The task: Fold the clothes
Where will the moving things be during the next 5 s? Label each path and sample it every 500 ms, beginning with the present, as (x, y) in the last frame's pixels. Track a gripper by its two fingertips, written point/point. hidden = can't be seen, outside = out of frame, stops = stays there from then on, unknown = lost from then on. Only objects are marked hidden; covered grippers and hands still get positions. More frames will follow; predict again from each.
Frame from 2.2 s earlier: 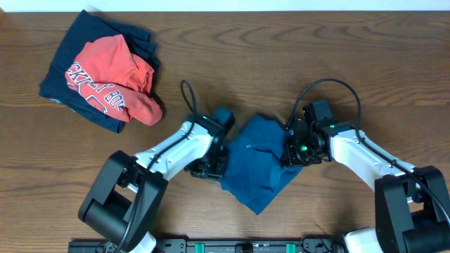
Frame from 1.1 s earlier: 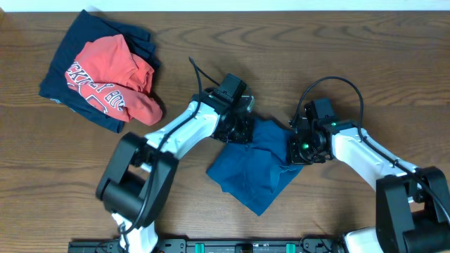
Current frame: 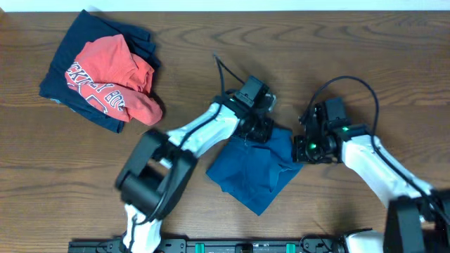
blue polo shirt: (256, 164) (254, 166) (252, 167) (250, 168) (251, 168) (256, 162) (255, 148) (256, 148) (259, 148) (244, 127) (197, 73)
robot's left gripper: (265, 134)/(270, 136) (249, 130)/(262, 133) (241, 142)/(244, 143) (237, 157)/(244, 158) (226, 166)/(234, 167) (233, 156)/(233, 156) (217, 130)/(236, 124) (202, 156)/(230, 148) (234, 154)/(258, 146) (250, 155)/(254, 154) (221, 118)/(225, 116)
robot's right gripper: (292, 157)/(292, 157) (290, 164)/(290, 164) (277, 154)/(277, 154) (261, 172)/(261, 172) (263, 161)/(265, 161) (277, 137)/(278, 137) (279, 131)/(281, 131) (275, 147)/(275, 147) (274, 146)/(274, 146) (276, 148)/(276, 148) (304, 114)/(304, 114)

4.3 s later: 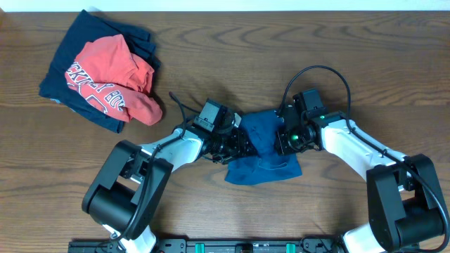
blue polo shirt: (263, 148) (216, 95) (169, 41) (120, 50) (105, 57) stops
robot's left gripper: (246, 157)/(256, 153) (240, 158)/(245, 157) (145, 49)/(149, 45) (96, 76)/(107, 58) (76, 93)/(93, 67) (110, 105)/(148, 106) (118, 123)/(160, 134) stops
robot's right gripper: (275, 147)/(275, 147) (293, 134)/(293, 134) (305, 115)/(305, 115) (306, 117)/(306, 117) (306, 118)/(306, 118) (320, 118)/(335, 115) (323, 155)/(363, 144) (320, 164)/(359, 154) (331, 151)/(376, 135) (320, 154)/(361, 141) (310, 150)/(347, 137)

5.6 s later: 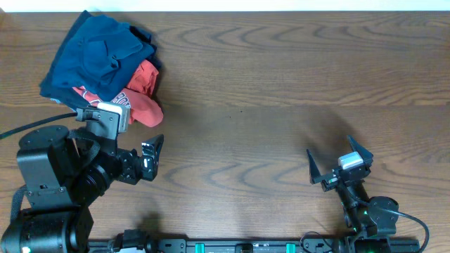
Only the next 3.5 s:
robot's left gripper: (117, 123)/(160, 134) (117, 123)/(160, 134) (117, 123)/(160, 134) (113, 112)/(157, 123) (111, 112)/(156, 120) (121, 131)/(160, 135) (130, 140)/(166, 142) (130, 140)/(166, 142)

